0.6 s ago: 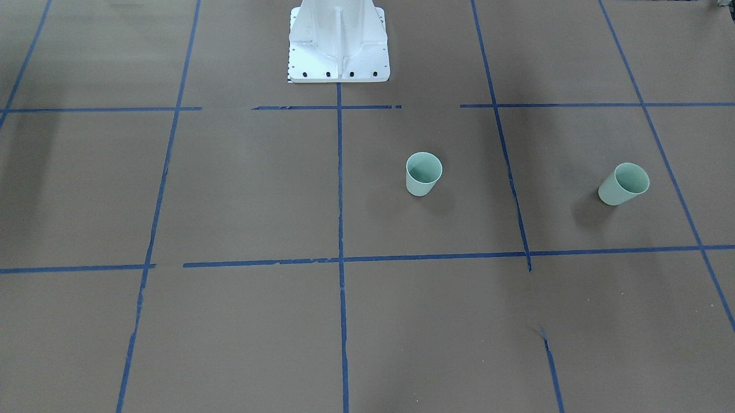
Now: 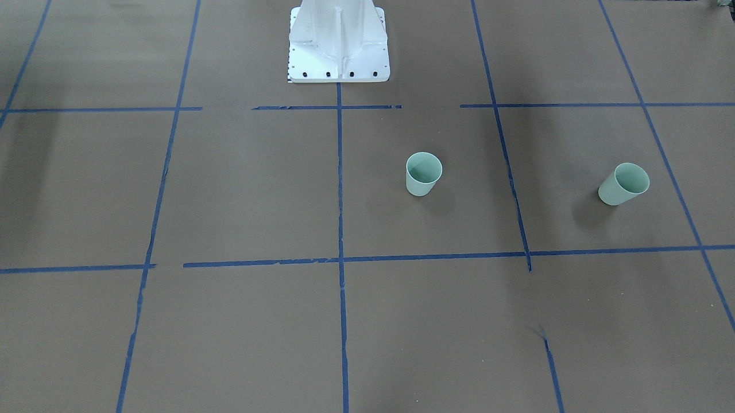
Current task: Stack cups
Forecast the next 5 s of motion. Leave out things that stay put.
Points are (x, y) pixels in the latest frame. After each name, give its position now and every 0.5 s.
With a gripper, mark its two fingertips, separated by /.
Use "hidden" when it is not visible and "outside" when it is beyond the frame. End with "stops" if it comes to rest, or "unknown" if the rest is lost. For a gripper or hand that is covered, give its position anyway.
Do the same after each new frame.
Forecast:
mint green cup: (624, 184) (624, 184) (624, 184) (624, 184) (624, 184) (620, 181) (613, 175) (593, 170) (534, 168) (475, 166) (449, 166)
robot's left gripper: outside outside/(732, 143) (724, 170)/(685, 167) (691, 186)/(655, 185) (666, 186)/(633, 184) (647, 186)/(633, 185) (638, 184)/(637, 184) (619, 168)/(618, 168) (537, 174)/(536, 174) (481, 165)/(479, 166) (460, 149)/(459, 150)

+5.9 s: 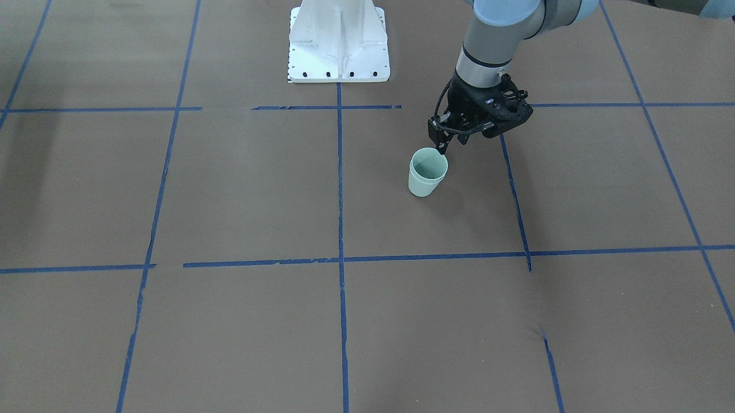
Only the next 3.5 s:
robot's left gripper: (456, 145)/(444, 150) (467, 137)/(435, 149) (511, 147)/(472, 153) (618, 157)/(575, 157) (734, 140)/(688, 137) outside outside outside

